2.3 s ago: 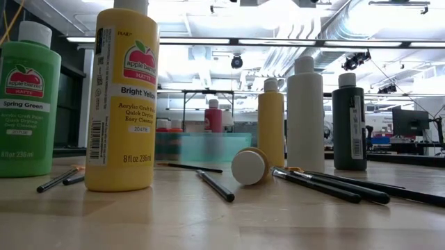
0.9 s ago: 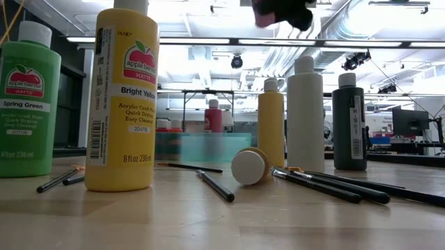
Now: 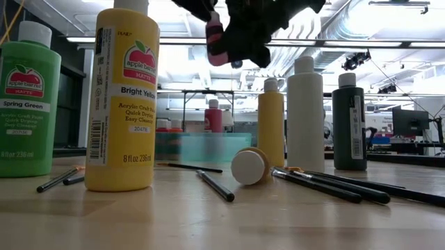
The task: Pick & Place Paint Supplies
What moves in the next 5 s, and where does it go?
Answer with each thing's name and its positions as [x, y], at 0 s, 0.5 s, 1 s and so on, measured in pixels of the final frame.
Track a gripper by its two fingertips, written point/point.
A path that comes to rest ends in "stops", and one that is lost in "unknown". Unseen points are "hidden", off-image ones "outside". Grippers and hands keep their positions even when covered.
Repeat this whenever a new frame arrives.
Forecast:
small pink paint bottle: [216, 39] [218, 41] [220, 43] [202, 68] [190, 100] [191, 131] [190, 140] stops
robot's left gripper: [217, 25]/[208, 18] [216, 27]/[211, 23] [216, 27]/[210, 24] [200, 54]/[199, 53] [191, 89]/[192, 89] [190, 119]/[192, 120] [188, 127]/[190, 127] [185, 128]/[187, 128] [184, 125]/[186, 126] [185, 106]/[188, 106] [189, 79]/[189, 77]
robot's right gripper: [212, 52]/[215, 59] [213, 55]/[216, 62] [218, 55]/[224, 66] [256, 21]/[263, 40] [273, 3]/[278, 21] [272, 4]/[279, 22] [272, 6]/[280, 23] stops

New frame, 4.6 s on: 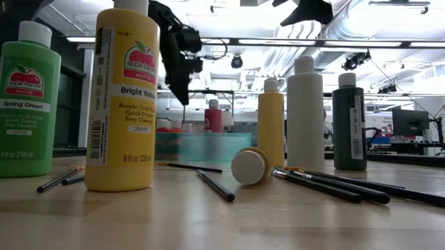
robot's left gripper: [185, 103]/[187, 102] [189, 76]/[189, 74] [193, 69]/[192, 66] [190, 55]/[187, 53] [189, 50]/[183, 48] [189, 50]/[183, 47] stops
robot's right gripper: [273, 6]/[280, 24] [276, 7]/[282, 25] outside/[301, 12] outside outside outside outside outside outside outside outside

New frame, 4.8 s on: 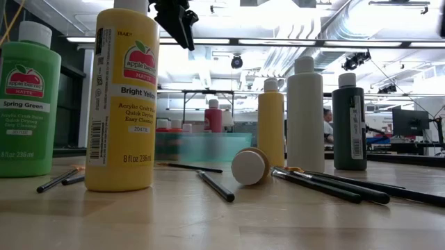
small dark blue paint bottle: hidden [306, 1] [271, 1] [242, 5] [235, 7] [234, 6] [234, 6] [235, 11] [235, 10] [232, 9] [220, 26]
robot's left gripper: [192, 49]/[186, 47] [201, 39]/[193, 34] outside outside outside outside outside outside outside [219, 4]/outside [210, 17]/[205, 9]
robot's right gripper: outside outside/[320, 11] outside/[262, 4] [231, 2]/[233, 12] [229, 9]/[232, 18] [228, 8]/[231, 17] [229, 8]/[231, 17] [232, 15]/[235, 24] [235, 17]/[237, 26] [235, 15]/[237, 25] [236, 8]/[239, 23]

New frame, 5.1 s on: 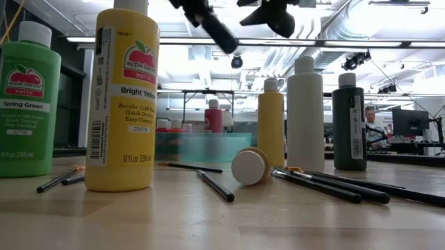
small dark blue paint bottle: [217, 31] [195, 68] [182, 105] [184, 123] [185, 138] stops
robot's left gripper: [209, 23]/[205, 16] [192, 58]/[191, 56] [182, 95]/[182, 95] [184, 114]/[183, 114] [184, 124]/[183, 124] [184, 125]/[182, 125] [183, 126]/[182, 127] [183, 124]/[181, 126] [186, 89]/[184, 90] [187, 44]/[185, 44] [181, 23]/[176, 20]
robot's right gripper: [238, 4]/[241, 22] outside/[254, 9] outside/[258, 11] outside/[262, 16] outside/[262, 17] outside/[262, 17] outside/[262, 17] outside/[262, 17] outside outside/[242, 8] [264, 93]/[240, 87]

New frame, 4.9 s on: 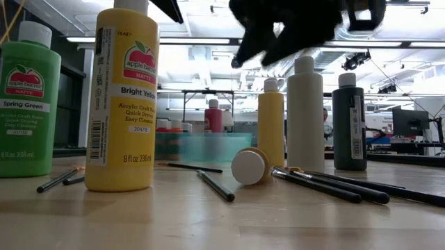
small ochre paint bottle: [252, 166] [249, 165] [246, 162] [233, 94] [219, 32] [212, 10] [211, 8] [211, 9] [203, 26] [193, 75] [184, 112]
robot's left gripper: [182, 24]/[178, 22] [178, 23]/[172, 21] [176, 24]/[170, 22] [176, 24]/[170, 21] [194, 0]/outside outside [204, 2]/outside outside [196, 13]/[193, 9] [190, 65]/[189, 64] [184, 99]/[183, 98]
robot's right gripper: [260, 69]/[239, 66] [272, 161]/[246, 149] [265, 171]/[244, 162] [243, 102]/[236, 102] [217, 15]/[220, 22] [209, 9]/[213, 16] [208, 7]/[211, 14] [208, 7]/[211, 14] outside/[229, 19] outside/[254, 8] outside/[261, 19]

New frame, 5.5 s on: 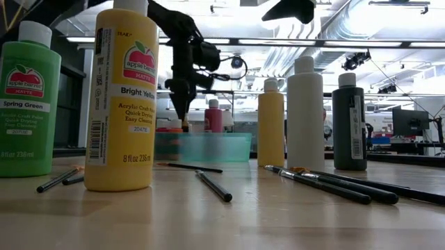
small ochre paint bottle: [183, 127] [181, 137] [181, 138] stops
robot's left gripper: [183, 119]/[181, 119] [181, 126]/[179, 126] [179, 130]/[176, 130] [179, 116]/[176, 115] [193, 81]/[191, 80] [203, 39]/[200, 37] [198, 25]/[193, 23] [186, 11]/[182, 8] outside stops
robot's right gripper: outside/[261, 18] outside/[261, 18] outside/[261, 18] outside/[262, 20] [301, 23]/[312, 42] [332, 48]/[351, 61] [337, 73]/[358, 79] [339, 80]/[356, 84] [337, 90]/[352, 93] [345, 87]/[359, 91] [332, 80]/[348, 85]

